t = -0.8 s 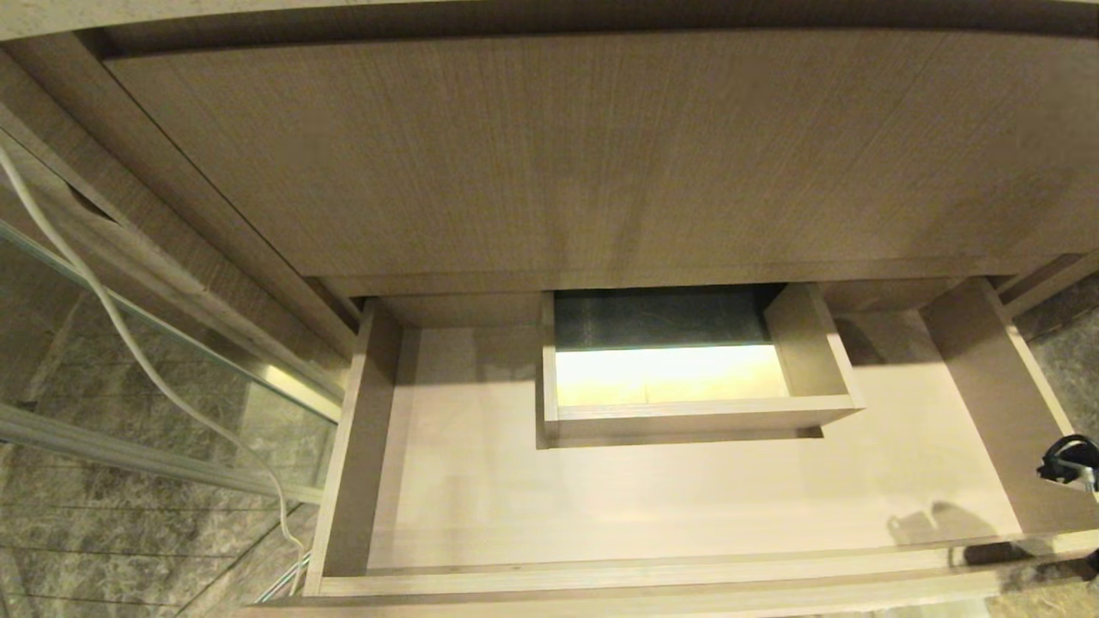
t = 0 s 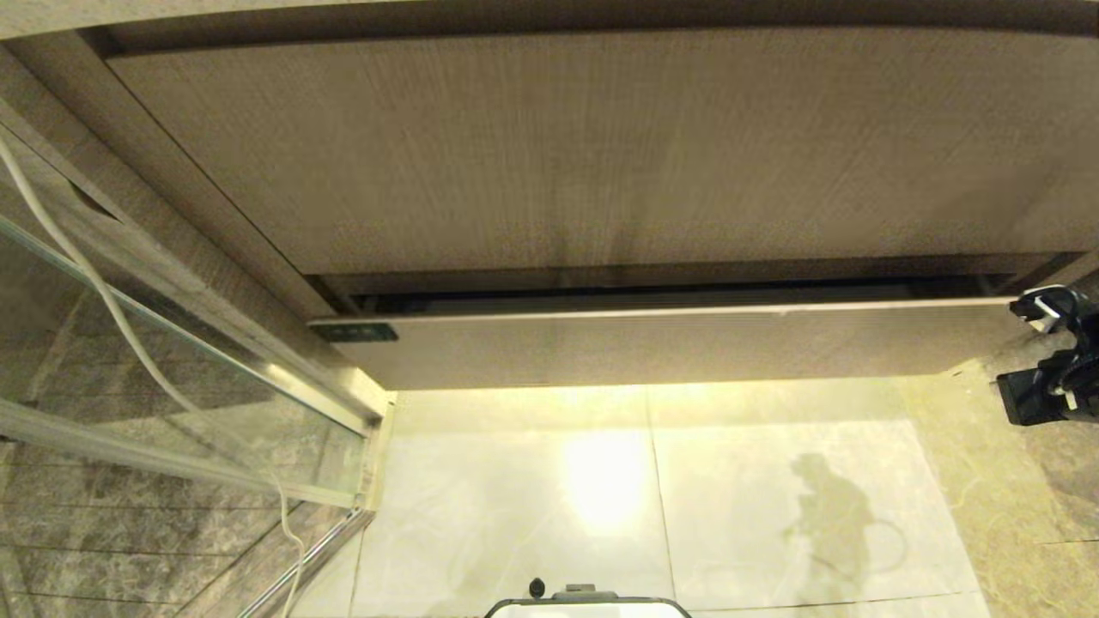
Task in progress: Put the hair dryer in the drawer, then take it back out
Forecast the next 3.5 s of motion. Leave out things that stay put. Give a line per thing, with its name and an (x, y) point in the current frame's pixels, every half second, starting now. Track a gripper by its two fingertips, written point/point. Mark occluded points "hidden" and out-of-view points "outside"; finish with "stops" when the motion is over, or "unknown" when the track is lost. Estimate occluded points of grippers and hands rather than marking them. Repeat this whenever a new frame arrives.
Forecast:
robot's right gripper: (989, 401)/(991, 400) (1029, 445)/(1031, 444) (1084, 523)/(1087, 523) outside outside outside stops

